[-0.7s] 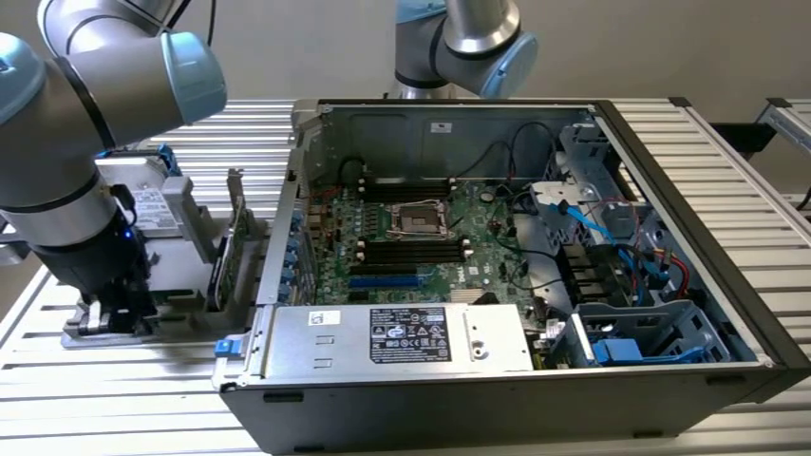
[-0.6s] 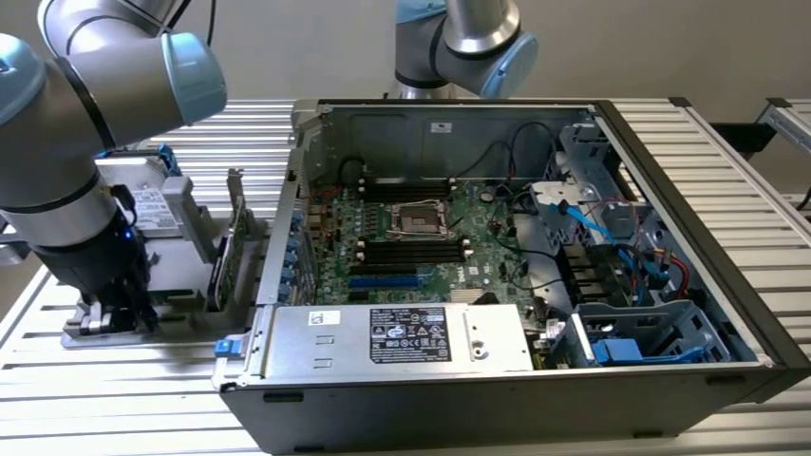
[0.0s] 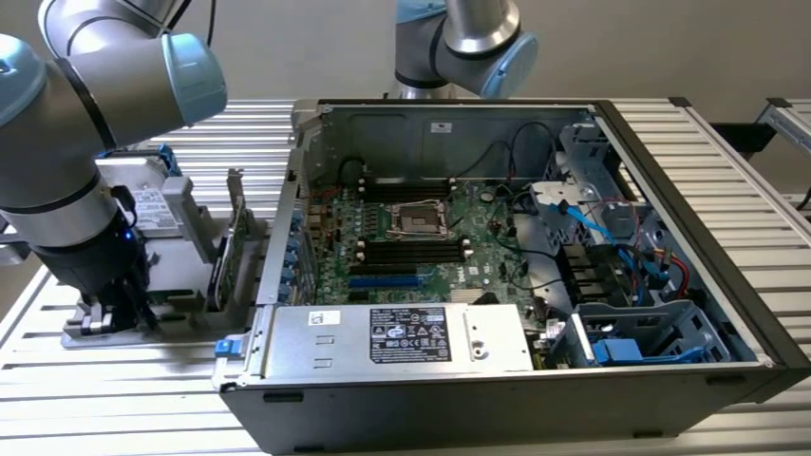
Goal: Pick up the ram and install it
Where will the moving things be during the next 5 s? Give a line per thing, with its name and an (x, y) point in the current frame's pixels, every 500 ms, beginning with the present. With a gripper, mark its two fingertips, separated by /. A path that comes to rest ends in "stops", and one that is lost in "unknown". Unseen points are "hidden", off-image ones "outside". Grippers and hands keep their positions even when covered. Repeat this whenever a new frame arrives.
RAM stick: (130, 318) (130, 318) (130, 317) (130, 316) (130, 314) (130, 313) (129, 311) (128, 309) (126, 307) (124, 304) (122, 301)
gripper: (144, 324)/(144, 326) (145, 324)/(144, 326) (145, 322)/(144, 325) (144, 319)/(143, 322) (143, 318)/(142, 321) (142, 316)/(142, 319) (142, 315)/(141, 317) (141, 313)/(140, 316) stops

